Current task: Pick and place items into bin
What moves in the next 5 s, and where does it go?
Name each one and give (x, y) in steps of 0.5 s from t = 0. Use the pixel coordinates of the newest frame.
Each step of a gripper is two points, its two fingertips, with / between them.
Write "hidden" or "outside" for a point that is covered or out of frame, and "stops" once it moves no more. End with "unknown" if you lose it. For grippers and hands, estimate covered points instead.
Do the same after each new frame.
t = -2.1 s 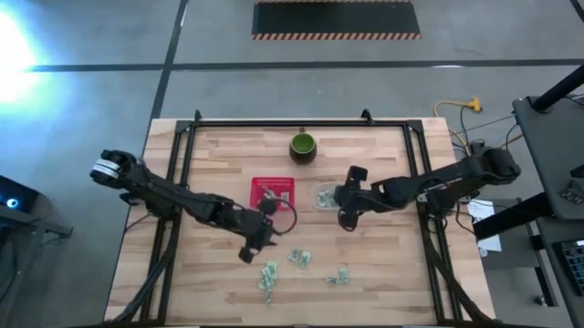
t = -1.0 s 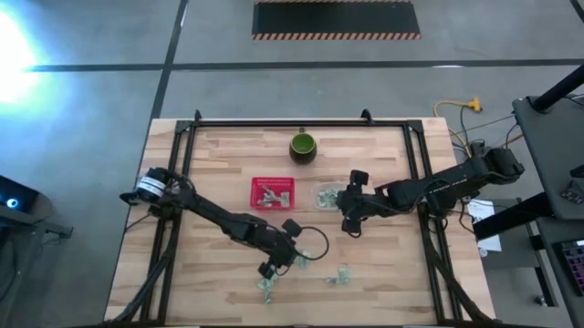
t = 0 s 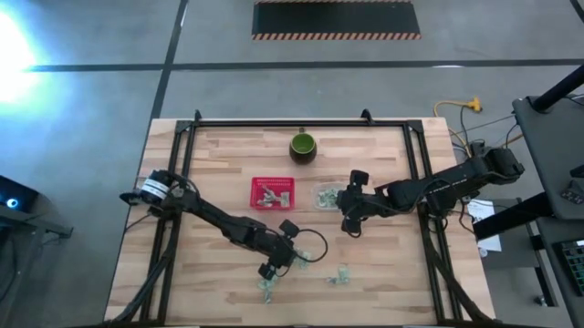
small pale green packet: (295, 256) (295, 256) hidden hidden hidden hidden (277, 193) stops
robot's left gripper: (295, 254)/(292, 260) (296, 255)/(293, 260) (293, 254)/(293, 254) (286, 229)/(286, 229) (271, 192)/(271, 192) (270, 186)/(270, 186) (271, 186)/(271, 191) (266, 187)/(267, 195) (257, 196)/(257, 204) stops
robot's right gripper: (337, 202)/(338, 196) (337, 202)/(338, 196) (337, 202)/(338, 196) (337, 201)/(338, 196) (337, 201)/(338, 196) (337, 201)/(337, 197) (336, 201)/(337, 197) (325, 221)/(324, 217) (316, 252)/(314, 248) (309, 265)/(306, 259) (308, 270)/(304, 263)

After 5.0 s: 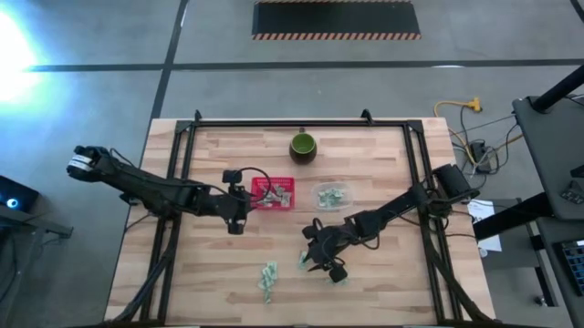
small pale green packet: (305, 260) (304, 260) (304, 261) (304, 261) (304, 260) (303, 259) (303, 257) (302, 257) (302, 256) (301, 255) (311, 237)
robot's right gripper: (308, 270)/(304, 263) (306, 271)/(302, 265) (304, 268)/(302, 265) (303, 266)/(303, 266) (301, 261)/(301, 261) (305, 261)/(303, 258) (305, 261)/(301, 250) (305, 260)/(302, 249) (304, 258)/(302, 251) (304, 253)/(303, 252) (307, 249)/(307, 249)

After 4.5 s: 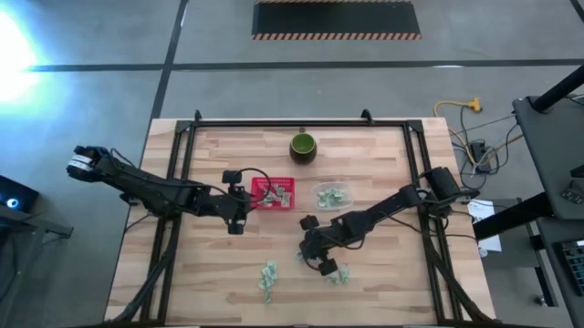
small pale green packet: (301, 255) (311, 237) (321, 219) (329, 202) (331, 194) stops
robot's left gripper: (255, 196)/(256, 205) (256, 196)/(257, 205) (257, 196)/(257, 205) (258, 196)/(258, 205) (258, 196)/(258, 205) (258, 196)/(258, 205) (259, 197)/(260, 206) (268, 229)/(266, 237) (268, 261)/(263, 268) (269, 271)/(264, 278) (271, 273)/(266, 280)
robot's right gripper: (304, 253)/(303, 252) (307, 249)/(307, 249) (323, 223)/(322, 222) (333, 197)/(333, 196) (337, 191)/(338, 190) (336, 192)/(337, 188) (334, 194)/(337, 187) (339, 218)/(340, 211) (341, 226)/(341, 220) stops

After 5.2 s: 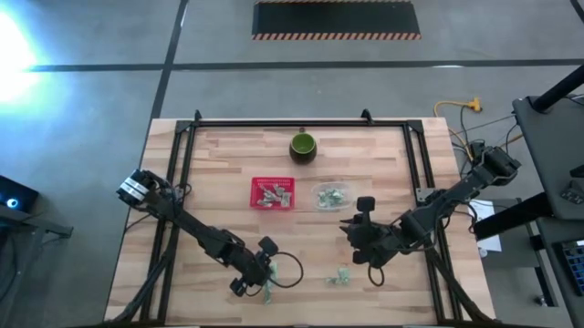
small pale green packet: hidden hidden (267, 272) (270, 248) (273, 219) (275, 194) stops
robot's left gripper: (271, 273)/(266, 280) (271, 272)/(267, 278) (267, 273)/(267, 274) (271, 254)/(271, 254) (272, 211)/(272, 211) (271, 187)/(271, 187) (269, 184)/(269, 188) (272, 180)/(272, 186) (268, 186)/(269, 192) stops
robot's right gripper: (341, 225)/(341, 221) (341, 225)/(341, 221) (341, 225)/(341, 221) (340, 225)/(341, 221) (341, 225)/(341, 221) (341, 225)/(341, 221) (341, 225)/(341, 221) (339, 247)/(339, 243) (338, 267)/(338, 262) (335, 278)/(333, 268) (332, 285)/(330, 273)

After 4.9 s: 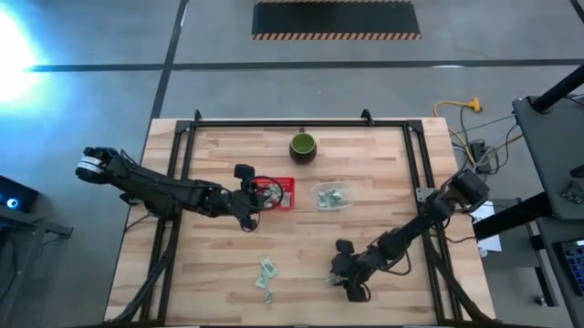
small pale green packet: (333, 281) (332, 281) (331, 281) hidden hidden hidden (326, 193) stops
robot's left gripper: (268, 187)/(269, 193) (268, 187)/(269, 193) (268, 187)/(269, 194) (268, 187)/(269, 194) (268, 187)/(268, 194) (267, 188)/(267, 194) (267, 188)/(267, 194) (267, 188)/(267, 194) (268, 193)/(268, 199) (265, 229)/(264, 234) (270, 259)/(267, 264)
robot's right gripper: (333, 285)/(331, 273) (329, 283)/(327, 276) (327, 282)/(327, 282) (321, 253)/(321, 253) (316, 218)/(316, 218) (321, 198)/(321, 198) (325, 193)/(325, 193) (326, 186)/(326, 185) (325, 190)/(327, 183) (328, 198)/(329, 192) (329, 203)/(330, 198)

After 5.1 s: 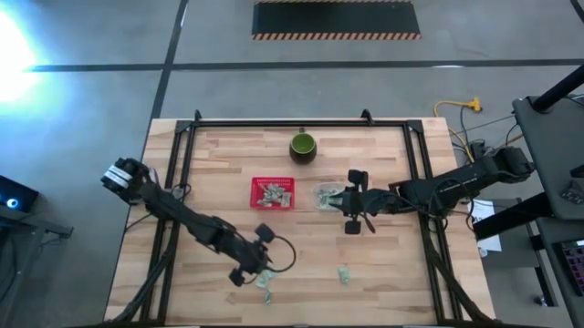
small pale green packet: (269, 267) (269, 267) (269, 267) (269, 267) (269, 267) (269, 266) (270, 261) (268, 220) (273, 193) stops
robot's left gripper: (272, 262)/(269, 266) (274, 262)/(269, 268) (273, 266)/(267, 275) (274, 267)/(268, 275) (273, 260)/(268, 269) (271, 263)/(270, 265) (274, 257)/(274, 259) (272, 216)/(272, 217) (270, 180)/(270, 182) (268, 182)/(268, 184) (270, 176)/(270, 183)

